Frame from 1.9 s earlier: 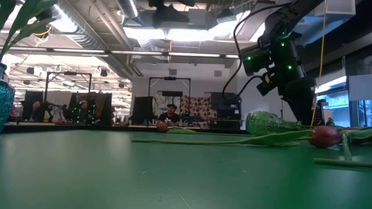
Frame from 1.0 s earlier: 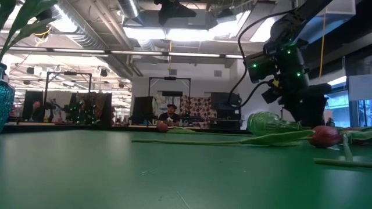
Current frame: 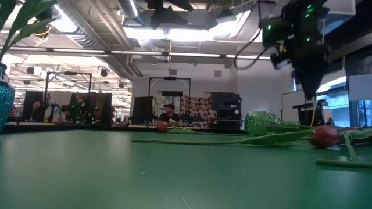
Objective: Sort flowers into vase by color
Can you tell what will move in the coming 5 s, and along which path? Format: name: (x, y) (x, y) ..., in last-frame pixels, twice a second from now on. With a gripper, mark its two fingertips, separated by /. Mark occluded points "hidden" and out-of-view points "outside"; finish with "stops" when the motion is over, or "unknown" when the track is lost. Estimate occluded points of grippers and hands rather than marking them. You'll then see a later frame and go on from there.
green glass vase: (270, 124) (265, 124) (260, 123) (256, 123) (256, 123) (256, 123) (256, 123) (234, 123) (213, 123) (208, 123) (205, 123)
bunch of red tulips: (322, 131) (319, 131) (317, 131) (314, 131) (314, 131) (314, 131) (314, 131) (308, 129) (297, 129) (293, 130) (292, 130)
dusky pink tulip: (349, 141) (353, 140) (356, 140) (359, 139) (358, 139) stops
green flower stem: (345, 164) (348, 166) (350, 169) (352, 171) stops
robot's left gripper: (187, 23)/(192, 10) (191, 19)/(195, 5) (198, 15)/outside (228, 46)/(233, 31) (249, 85)/(255, 77) (243, 97)/(249, 91) (241, 98)/(248, 91) (213, 84)/(217, 77) (199, 92)/(203, 86) (211, 94)/(216, 91) (213, 92)/(217, 88)
robot's right gripper: (313, 97)/(310, 101) (282, 92)/(291, 93) (274, 119)/(283, 118) (267, 115)/(274, 116) (301, 100)/(304, 103) (295, 126)/(295, 125) (301, 134)/(301, 135) (276, 134)/(276, 134) (251, 138)/(251, 138) (238, 134)/(237, 133) (247, 111)/(248, 113)

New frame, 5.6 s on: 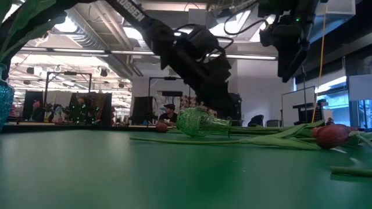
green glass vase: (202, 122) (197, 122) (192, 122) (196, 122) (199, 122) (204, 122) (215, 121) (225, 119) (228, 119) (228, 119) (233, 110)
bunch of red tulips: (291, 130) (291, 130) (291, 130) (291, 130) (291, 129) (290, 128) (286, 121) (292, 118) (296, 117) (296, 116) (293, 100)
robot's left gripper: (232, 115)/(237, 113) (222, 125)/(225, 127) (214, 132)/(215, 133) (204, 130)/(203, 131) (212, 132)/(213, 133) (232, 128)/(235, 129) (245, 122)/(249, 122) (253, 115)/(258, 114) (254, 113)/(260, 112) stops
robot's right gripper: (279, 77)/(284, 82) (275, 77)/(280, 82) (278, 77)/(282, 83) (278, 77)/(282, 83) (307, 102)/(303, 104) (302, 118)/(291, 115) (293, 133)/(285, 127) (285, 116)/(279, 114) (288, 95)/(279, 94) (282, 66)/(304, 79) (286, 98)/(306, 109)

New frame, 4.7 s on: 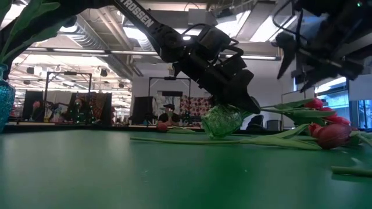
green glass vase: (228, 119) (236, 104) (244, 89) (250, 73) (250, 52) (250, 52) (249, 54) (249, 54) (252, 57) (265, 65) (288, 94)
bunch of red tulips: (296, 116) (291, 90) (286, 65) (279, 40) (265, 13) (263, 11) (265, 13) (267, 12) (269, 14) (276, 21) (299, 49)
robot's left gripper: (252, 113)/(258, 112) (253, 113)/(259, 111) (258, 104)/(264, 102) (261, 57)/(268, 52) (254, 35)/(261, 28) (256, 31)/(264, 26) (256, 31)/(264, 28) (257, 31)/(265, 28) (258, 37)/(268, 33) (255, 56)/(265, 53) (212, 55)/(221, 50)
robot's right gripper: (277, 79)/(299, 91) (283, 105)/(300, 116) (276, 97)/(292, 110) (262, 50)/(277, 61) (247, 11)/(257, 23) (242, 21)/(250, 32) (246, 26)/(255, 36) (242, 33)/(251, 42) (245, 35)/(252, 43) (255, 47)/(264, 53) (276, 81)/(288, 81)

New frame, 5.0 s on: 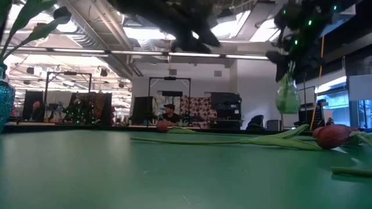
green glass vase: (288, 94) (291, 111) (290, 116) (288, 116) (285, 116) stops
bunch of red tulips: (299, 49) (301, 67) (301, 72) stops
robot's left gripper: (212, 55)/(221, 50) (159, 39)/(166, 29) (149, 38)/(156, 28) (148, 37)/(155, 27) (147, 35)/(154, 26) (147, 35)/(154, 26) (147, 35)/(154, 26) (148, 35)/(154, 25) (148, 30)/(154, 19) (147, 18)/(151, 1) (148, 4)/outside
robot's right gripper: (276, 81)/(288, 81) (280, 99)/(292, 98) (278, 105)/(290, 105) (277, 105)/(290, 105) (274, 104)/(288, 105) (279, 111)/(299, 111) (282, 110)/(301, 113) (283, 110)/(301, 114) (286, 104)/(307, 112) (279, 73)/(301, 88) (273, 20)/(291, 49)

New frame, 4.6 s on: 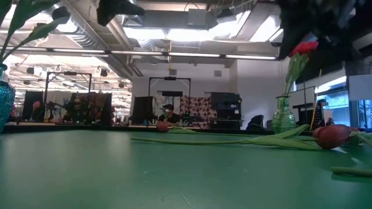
dusky pink tulip: (262, 140) (262, 140) (262, 140) (262, 140) (262, 140) (258, 140) (244, 139) (209, 128) (163, 125) (119, 150) (119, 151)
robot's left gripper: (146, 14)/outside outside outside outside outside outside outside outside outside outside outside
robot's right gripper: (279, 62)/(300, 80) (266, 14)/(283, 44) (246, 14)/(265, 42) (234, 33)/(260, 61) (226, 71)/(258, 93) (257, 121)/(297, 133) (262, 145)/(288, 151) (228, 116)/(230, 116) (175, 96)/(176, 96) (155, 74)/(171, 92) (184, 64)/(204, 79)

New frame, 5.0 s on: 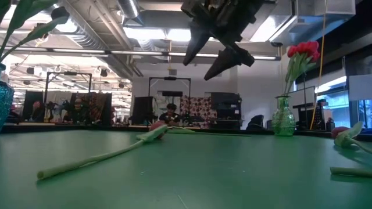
blue glass vase: (3, 100) (3, 100) (3, 100) (3, 100) (3, 100) (4, 100) (6, 100) (15, 101) (27, 103) (55, 111) (84, 120)
bunch of dark purple tulips: (23, 28) (23, 28) (23, 28) (23, 28) (23, 28) (25, 29) (28, 31) (39, 34) (56, 39) (103, 77) (156, 125)
robot's left gripper: outside outside outside outside outside outside outside outside outside (6, 112)/(12, 114) (4, 100)/(10, 95)
robot's right gripper: (184, 64)/(204, 79) (185, 65)/(205, 79) (185, 65)/(205, 79) (185, 63)/(205, 78) (193, 63)/(213, 78) (197, 66)/(219, 80) (197, 66)/(219, 80) (196, 66)/(219, 80) (196, 65)/(219, 81) (199, 61)/(222, 78) (211, 53)/(231, 68)

